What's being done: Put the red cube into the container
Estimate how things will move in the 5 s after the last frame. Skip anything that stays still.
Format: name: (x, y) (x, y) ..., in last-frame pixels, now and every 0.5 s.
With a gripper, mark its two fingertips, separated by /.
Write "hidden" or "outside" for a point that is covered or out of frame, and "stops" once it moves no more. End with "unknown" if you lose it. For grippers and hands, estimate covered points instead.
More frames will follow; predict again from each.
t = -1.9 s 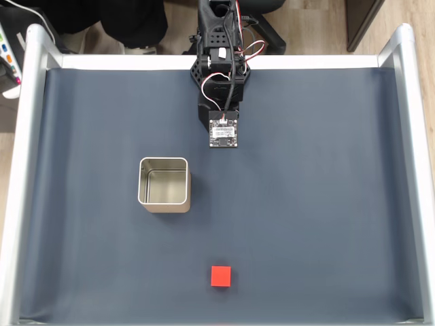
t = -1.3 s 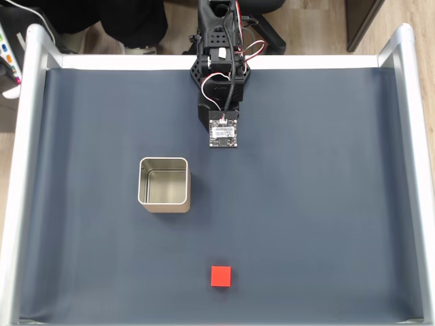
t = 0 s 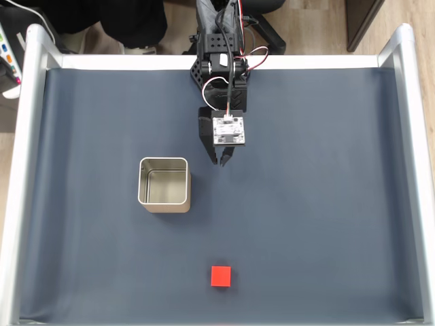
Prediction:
gripper: (219, 167)/(219, 167) (211, 182)/(211, 182) (207, 221)/(210, 221) (202, 248)/(224, 248) (200, 264)/(226, 267) (204, 273)/(230, 276) (207, 274)/(232, 275) (207, 279)/(234, 279) (209, 282)/(234, 281) (212, 280)/(227, 280) (210, 274)/(223, 274)

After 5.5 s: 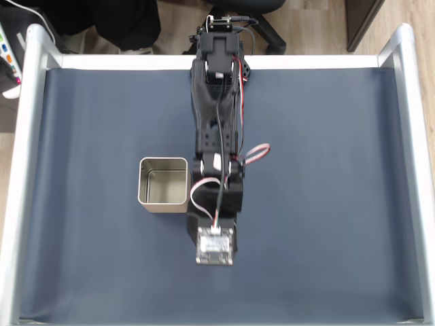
red cube: hidden (183, 212) (166, 183) (163, 173) (162, 178) (161, 182) (166, 188) (173, 194) (176, 196) stops
gripper: (209, 258)/(223, 260) (176, 216)/(191, 218) (159, 185)/(172, 190) (155, 179)/(168, 184) (152, 186)/(165, 191) (154, 186)/(166, 191) (152, 189)/(166, 195) (153, 187)/(173, 197) (152, 189)/(175, 200) (158, 195)/(158, 195) (200, 207)/(200, 207)

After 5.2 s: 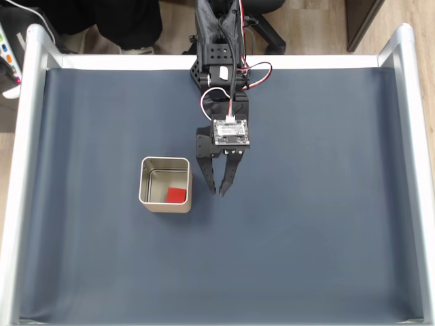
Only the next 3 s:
gripper: (217, 199)/(217, 199) (219, 178)/(219, 178) (218, 168)/(218, 168) (217, 151)/(217, 151) (219, 140)/(219, 140) stops

